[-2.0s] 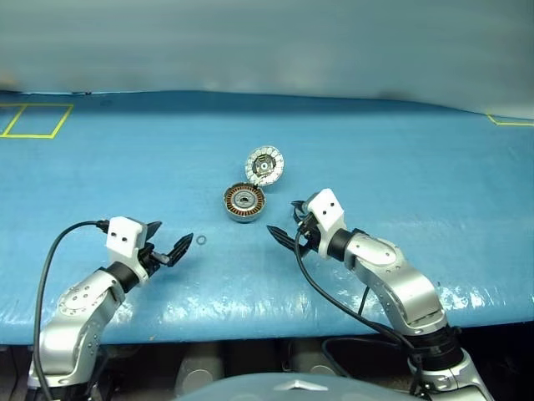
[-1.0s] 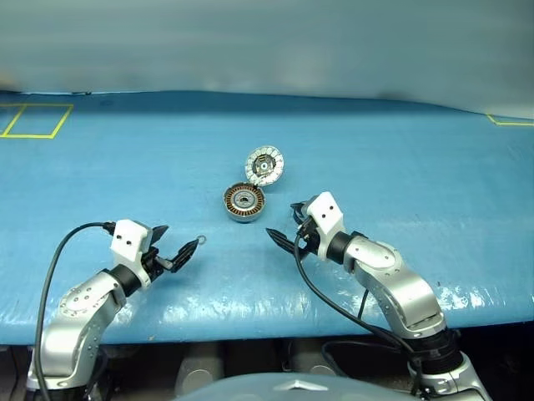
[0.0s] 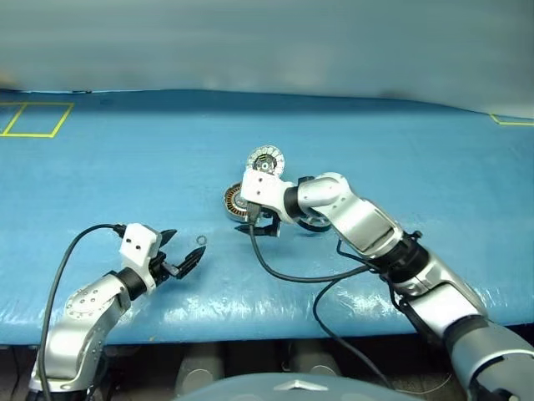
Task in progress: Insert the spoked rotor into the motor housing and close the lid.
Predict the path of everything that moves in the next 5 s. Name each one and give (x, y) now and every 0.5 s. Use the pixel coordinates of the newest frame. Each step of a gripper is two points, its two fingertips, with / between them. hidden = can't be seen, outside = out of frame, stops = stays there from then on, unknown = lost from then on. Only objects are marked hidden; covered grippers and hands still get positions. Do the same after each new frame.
motor housing with copper coils: (244, 202) (244, 202) (244, 216) (243, 230) (242, 239) stops
round silver motor lid: (264, 165) (264, 165) (263, 177) (262, 189) (255, 194) (250, 194) stops
left gripper: (177, 231)/(206, 246) (179, 238)/(209, 253) (176, 237)/(206, 252) (174, 236)/(203, 251) (173, 235)/(203, 250) (173, 234)/(203, 250) (176, 230)/(205, 248) (183, 226)/(209, 243) (182, 227)/(208, 244) (191, 221)/(213, 239) (194, 234)/(201, 241)
right gripper: (234, 228)/(246, 197) (236, 228)/(244, 192) (238, 242)/(245, 203) (241, 256)/(246, 215) (238, 266)/(246, 219) (225, 242)/(241, 210) (225, 238)/(245, 211) (249, 242)/(269, 218) (250, 240)/(270, 217) stops

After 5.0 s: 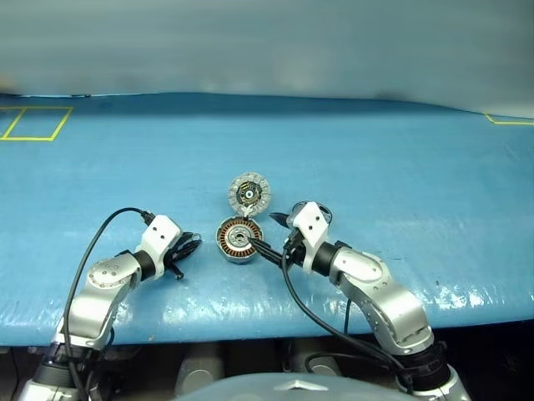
small metal washer: (196, 238) (176, 242) (177, 244) (177, 244) (177, 244) (177, 244) (177, 244) (177, 244) (177, 244) (184, 234) (199, 216)
left gripper: (194, 234)/(201, 241) (172, 237)/(181, 244) (175, 221)/(197, 241) (174, 232)/(196, 250) (158, 245)/(182, 259) (160, 258)/(184, 273) (165, 251)/(188, 267) (171, 239)/(194, 254) (177, 229)/(199, 245) (184, 224)/(198, 235) (198, 210)/(206, 216)
right gripper: (248, 237)/(269, 215) (249, 239)/(270, 216) (245, 239)/(265, 216) (248, 242)/(269, 218) (247, 243)/(268, 219) (246, 244)/(267, 220) (245, 245)/(264, 221) (243, 245)/(262, 221) (241, 246)/(260, 221) stops

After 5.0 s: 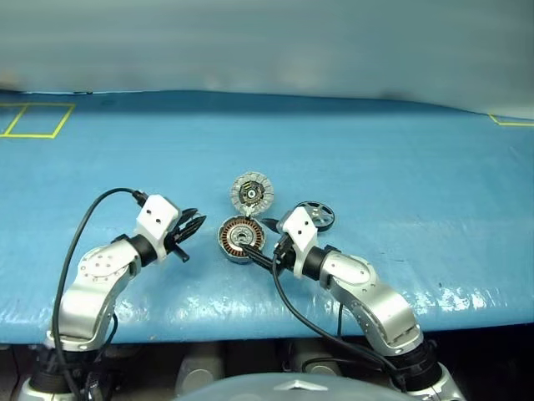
small metal washer: (199, 216) (246, 226) (248, 231) (245, 234) (244, 235) (244, 235) (243, 236) stops
left gripper: (198, 210)/(206, 216) (245, 220)/(251, 229) (245, 226)/(253, 235) (239, 220)/(259, 241) (222, 232)/(231, 242) (216, 249)/(218, 251) (214, 256)/(217, 257) (213, 257)/(215, 259) (215, 257)/(218, 260) stops
right gripper: (239, 243)/(258, 221) (252, 245)/(272, 221) (257, 247)/(279, 225) (256, 247)/(277, 224) (254, 238)/(266, 226) (247, 226)/(251, 221) (244, 236)/(246, 232) (241, 236)/(244, 233) (241, 232)/(244, 229) (236, 239)/(239, 236) (233, 238)/(236, 235)

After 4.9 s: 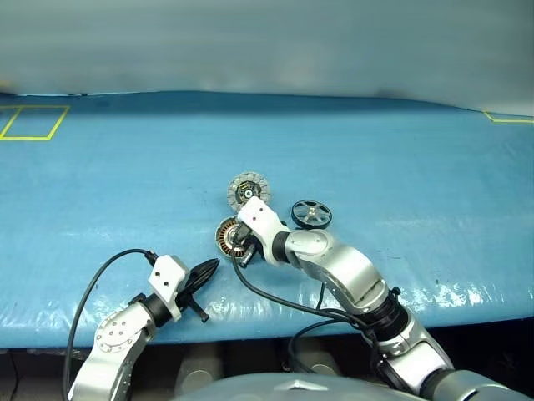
spoked rotor: (314, 216) (314, 216) (314, 216) (314, 216) (314, 216) (312, 219) (308, 216) (280, 225) (253, 233) (239, 231) (238, 232)
right gripper: (233, 239)/(235, 236) (235, 236)/(238, 233) (239, 229)/(241, 226) (287, 217)/(290, 213) (313, 217)/(317, 208) (310, 226)/(315, 220) (306, 224)/(310, 218) (280, 234)/(285, 224) (254, 244)/(260, 230) (240, 242)/(248, 228) (239, 243)/(247, 229)

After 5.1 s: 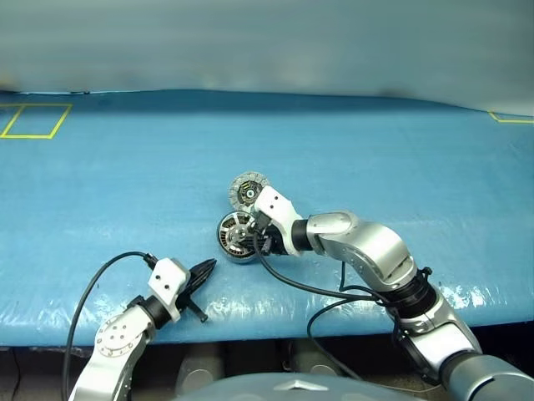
right gripper: (239, 243)/(248, 230) (243, 243)/(250, 231) (240, 245)/(248, 232) (238, 246)/(245, 232) (238, 246)/(245, 232) (233, 256)/(244, 222) (232, 252)/(245, 219) (236, 243)/(253, 219) (236, 235)/(239, 231) (243, 239)/(245, 235) (243, 241)/(245, 237)

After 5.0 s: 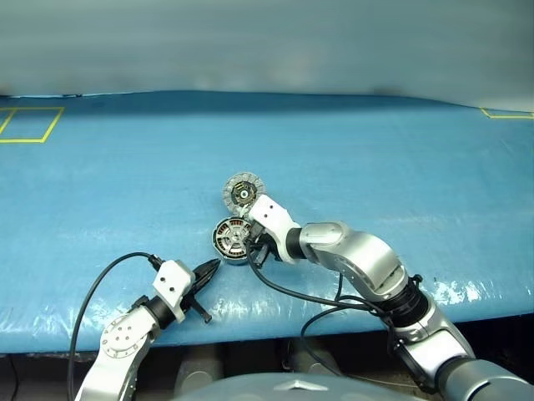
round silver motor lid: (244, 194) (247, 195) (246, 195) (246, 195) (247, 195) (247, 195) (247, 195) (241, 209) (234, 232) (233, 236) (233, 236)
right gripper: (243, 241)/(245, 237) (234, 239)/(236, 235) (230, 230)/(233, 226) (228, 236)/(230, 232) (224, 238)/(227, 235) (258, 166)/(260, 162) (257, 173)/(258, 169) (241, 196)/(243, 193) (228, 229)/(230, 226) (222, 204)/(224, 200) (221, 232)/(240, 207)

